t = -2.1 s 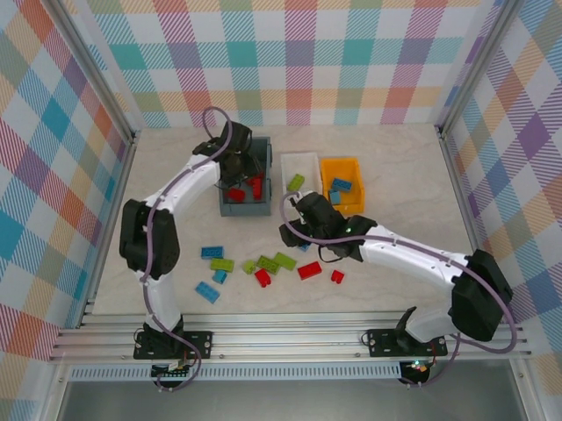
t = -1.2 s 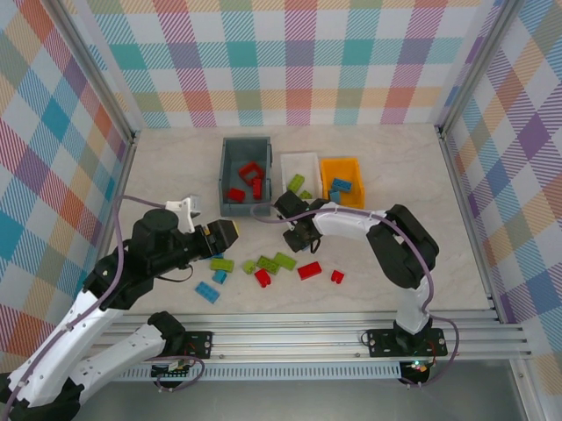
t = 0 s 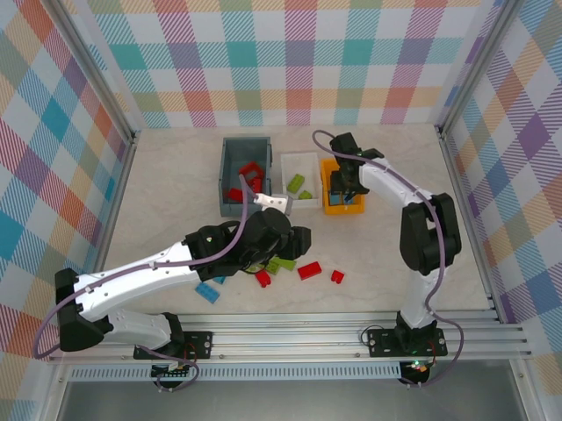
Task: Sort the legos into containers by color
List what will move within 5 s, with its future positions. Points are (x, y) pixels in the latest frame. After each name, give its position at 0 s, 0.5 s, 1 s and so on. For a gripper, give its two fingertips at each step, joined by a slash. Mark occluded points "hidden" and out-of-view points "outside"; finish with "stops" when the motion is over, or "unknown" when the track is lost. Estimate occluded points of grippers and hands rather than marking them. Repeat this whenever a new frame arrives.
long green lego brick: hidden hidden hidden (222, 265) (223, 265) (225, 266) (237, 260) (269, 217) hidden (306, 176) (306, 176)
robot's left gripper: (286, 231)/(306, 234) (263, 242)/(284, 245) (244, 268)/(266, 270) (196, 274)/(220, 262) (206, 272)/(227, 257) (216, 266)/(230, 257) (228, 260)/(234, 256) (265, 208)/(271, 205) (306, 177)/(313, 176) (297, 174)/(312, 173) (283, 166)/(300, 163)
robot's right gripper: (338, 189)/(355, 188) (326, 186)/(344, 183) (320, 262)/(336, 255) (279, 288)/(295, 274) (269, 289)/(285, 275) (270, 287)/(286, 273) (274, 280)/(291, 267) (309, 233)/(330, 230) (323, 207)/(344, 209) (316, 207)/(337, 208) (315, 214)/(335, 213)

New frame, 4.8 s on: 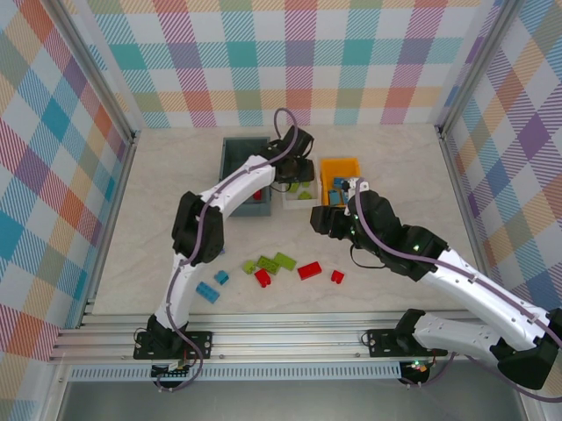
long blue lego brick: (212, 250) (212, 250) (212, 250) (212, 250) hidden hidden hidden (332, 183) stops
robot's left gripper: (292, 175)/(308, 174) (252, 183)/(270, 179) (172, 249)/(188, 237) (154, 260)/(168, 247) (157, 260)/(171, 248) (163, 260)/(178, 248) (246, 229)/(264, 222) (295, 227)/(315, 225) (300, 246)/(320, 255) (306, 263)/(318, 282) (304, 262)/(315, 281)
robot's right gripper: (314, 210)/(335, 210) (314, 226)/(335, 221) (251, 266)/(270, 246) (218, 261)/(234, 235) (211, 255)/(223, 239) (222, 248)/(228, 241) (325, 185)/(334, 184) (329, 177)/(343, 178) (337, 165)/(358, 167) (352, 208)/(375, 210) (355, 229)/(372, 228)

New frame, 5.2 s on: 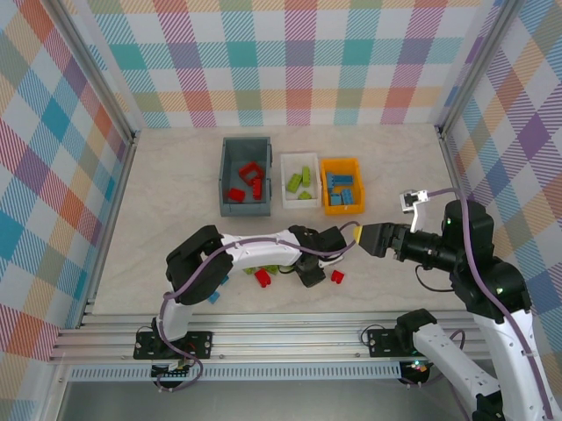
robot's left gripper: (305, 265)/(312, 277) (290, 228)/(296, 234) (238, 177)/(247, 177) (234, 178)/(249, 178) (221, 161)/(237, 158) (168, 226)/(184, 219) (154, 249)/(170, 241) (156, 250)/(172, 242) (205, 224)/(219, 217) (281, 223)/(298, 221) (301, 248)/(322, 252)
robot's right gripper: (354, 229)/(371, 229) (348, 228)/(364, 228) (280, 230)/(300, 220) (279, 224)/(299, 214) (269, 251)/(290, 238) (222, 291)/(243, 272) (216, 285)/(230, 273) (220, 280)/(228, 273) (301, 201)/(311, 200) (340, 197)/(351, 198) (335, 186)/(355, 188)

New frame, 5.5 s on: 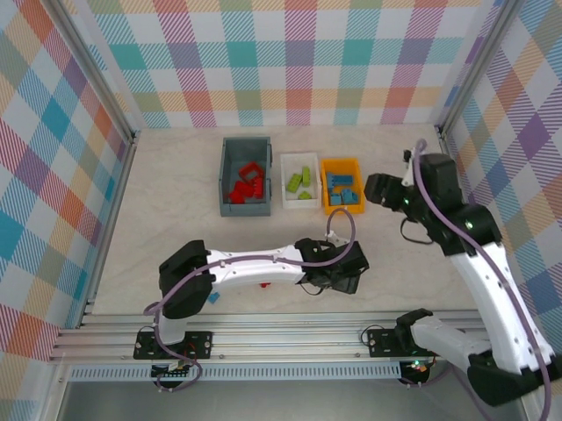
small red lego brick: hidden hidden hidden (338, 272) (313, 239) hidden (241, 179) (234, 182) stops
robot's left gripper: (320, 270)/(348, 278) (326, 283)/(352, 274) (330, 280)/(342, 271) (336, 276)/(342, 272) (305, 237)/(311, 233) (236, 169)/(243, 166) (232, 171)/(243, 168) (231, 157)/(247, 153) (215, 190)/(233, 183) (192, 244)/(207, 236) (193, 247)/(207, 239)
robot's right gripper: (371, 182)/(397, 187) (385, 203)/(412, 209) (386, 206)/(413, 212) (385, 209)/(412, 214) (354, 221)/(373, 220) (285, 242)/(303, 234) (279, 235)/(298, 227) (285, 237)/(304, 228) (293, 268)/(314, 254) (288, 277)/(307, 261) (282, 269)/(292, 260)

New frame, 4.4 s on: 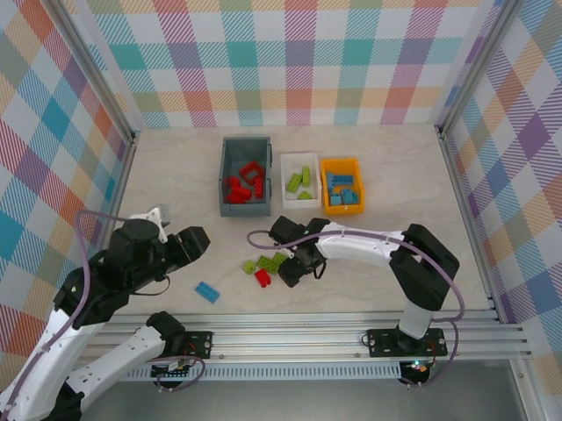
long green lego brick: (284, 261) hidden hidden (292, 185) (292, 187) stops
rounded red lego brick: (263, 278) (263, 278) (263, 278) (263, 278) hidden hidden hidden hidden hidden hidden (245, 187)
robot's left gripper: (193, 242)/(208, 234) (193, 247)/(208, 239) (202, 247)/(216, 239) (226, 233)/(240, 225) (245, 251)/(260, 245) (257, 285)/(281, 278) (252, 285)/(271, 279) (257, 276)/(265, 274) (238, 188)/(246, 184) (239, 188)/(249, 185) (226, 174)/(241, 168)
robot's right gripper: (291, 278)/(309, 262) (282, 270)/(294, 259) (293, 254)/(301, 248) (298, 181)/(309, 179) (293, 186)/(310, 185) (302, 222)/(322, 216) (313, 254)/(330, 248) (307, 256)/(324, 250) (266, 239)/(284, 227) (262, 234)/(281, 223) (263, 243)/(281, 232)

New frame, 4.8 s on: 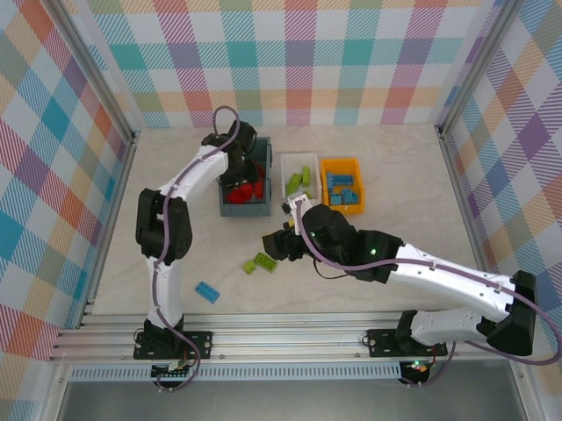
long blue lego brick: (207, 292) hidden hidden hidden hidden (338, 179) stops
robot's left gripper: (236, 185)/(251, 181) (184, 208)/(201, 199) (140, 294)/(155, 281) (140, 298)/(155, 283) (208, 254)/(220, 242) (283, 219)/(301, 214) (296, 221)/(316, 219) (264, 242)/(288, 236) (263, 268)/(284, 254) (263, 268)/(278, 256) (266, 265)/(274, 259)
robot's right gripper: (264, 237)/(283, 226) (226, 283)/(243, 264) (201, 302)/(216, 283) (211, 291)/(217, 283) (292, 199)/(302, 196) (337, 178)/(346, 179) (333, 173)/(350, 176) (323, 195)/(348, 193) (304, 276)/(321, 260) (302, 272)/(320, 257) (304, 267)/(323, 254)

